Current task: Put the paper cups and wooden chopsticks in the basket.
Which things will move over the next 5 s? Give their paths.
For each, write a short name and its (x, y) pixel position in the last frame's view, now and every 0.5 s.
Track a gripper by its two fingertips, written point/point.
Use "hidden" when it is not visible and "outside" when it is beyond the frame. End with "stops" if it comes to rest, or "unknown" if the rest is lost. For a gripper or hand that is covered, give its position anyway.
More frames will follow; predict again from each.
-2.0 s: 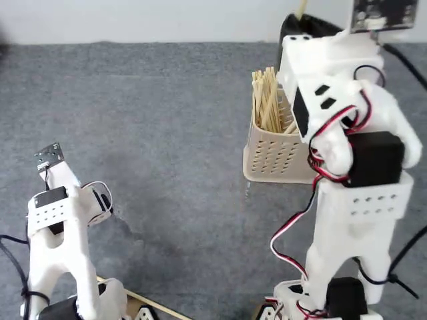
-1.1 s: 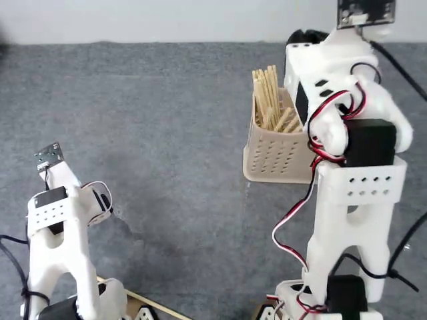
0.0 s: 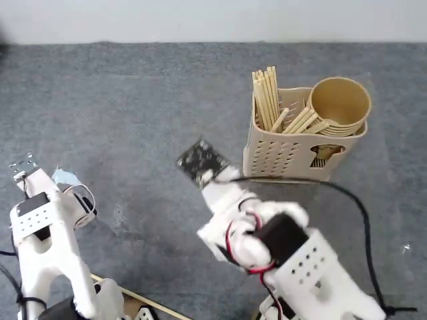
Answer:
wooden chopstick: (151, 301) (151, 301) (151, 301) (151, 301) (151, 301) (151, 301) (151, 301) (150, 303) (157, 298) (177, 253) (197, 173)
left gripper: (88, 216)/(95, 212) (75, 217)/(81, 212) (64, 216)/(69, 210) stops
right gripper: (213, 227)/(219, 221) (190, 269)/(194, 263) (180, 319)/(181, 313) (178, 319)/(179, 311) (177, 319)/(179, 311) (177, 319)/(179, 310) (177, 319)/(179, 309) (177, 319)/(179, 313) (184, 312)/(187, 308) (203, 277)/(207, 273) (218, 213)/(225, 209)

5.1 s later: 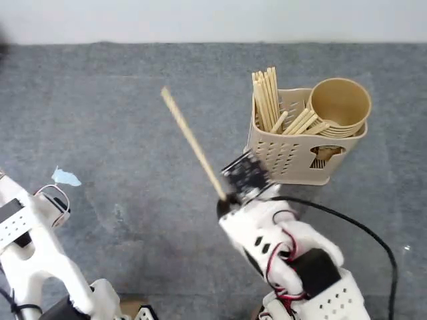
wooden chopstick: (201, 155) (260, 73) (276, 65) (276, 71) (277, 85) (279, 100) (282, 116) stops
left gripper: (64, 216)/(69, 210) (64, 216)/(69, 210) (64, 216)/(69, 210) (64, 216)/(69, 210) (75, 211)/(81, 206) (88, 204)/(95, 201) (101, 198)/(109, 196) (108, 198)/(116, 194) (114, 199)/(123, 192) (120, 205)/(130, 199) (126, 218)/(134, 216)
right gripper: (221, 199)/(228, 195) (257, 114)/(266, 112) (269, 100)/(278, 99) (270, 109)/(286, 106) (270, 132)/(285, 129) (272, 158)/(282, 156) (273, 185)/(280, 183) (271, 195)/(278, 194) (269, 206)/(276, 204) (268, 212)/(275, 211) (269, 212)/(276, 211)

